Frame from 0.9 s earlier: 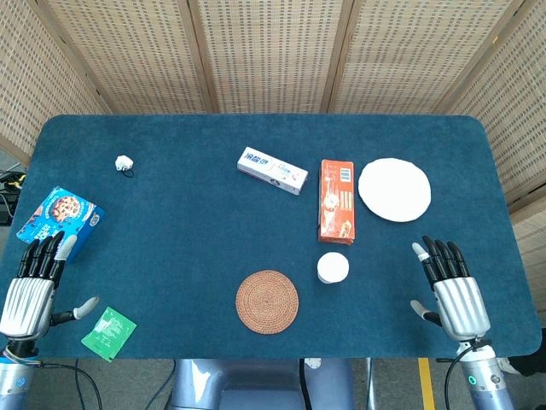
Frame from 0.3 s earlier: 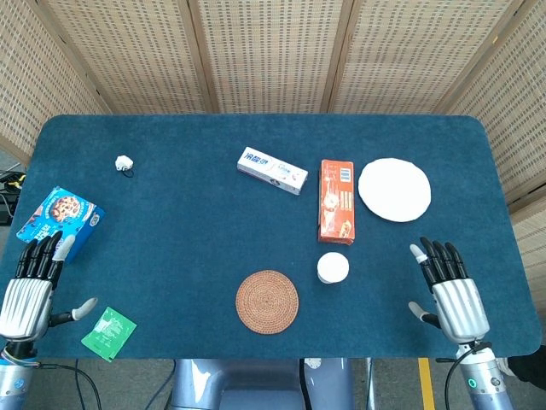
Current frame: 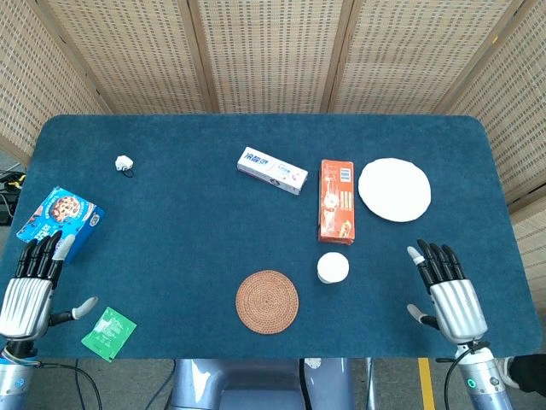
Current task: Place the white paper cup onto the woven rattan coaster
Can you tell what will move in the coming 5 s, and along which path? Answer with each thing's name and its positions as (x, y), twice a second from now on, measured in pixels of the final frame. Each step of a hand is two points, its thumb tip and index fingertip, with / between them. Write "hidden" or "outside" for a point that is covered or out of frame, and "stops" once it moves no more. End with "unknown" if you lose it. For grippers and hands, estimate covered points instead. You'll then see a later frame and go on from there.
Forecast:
white paper cup: (333, 268) (333, 268) (333, 268) (333, 268) (333, 268) (333, 268) (332, 278) (311, 286) (279, 298) (268, 300) (264, 297)
right robot hand: (408, 306)/(408, 248) (393, 308)/(391, 250) (353, 305)/(338, 253) (328, 302)/(310, 253) (334, 290)/(318, 244) (340, 289)/(328, 249) (336, 292)/(327, 262) (319, 299)/(305, 269) (288, 311)/(272, 282) (278, 315)/(261, 284) (283, 312)/(261, 271)

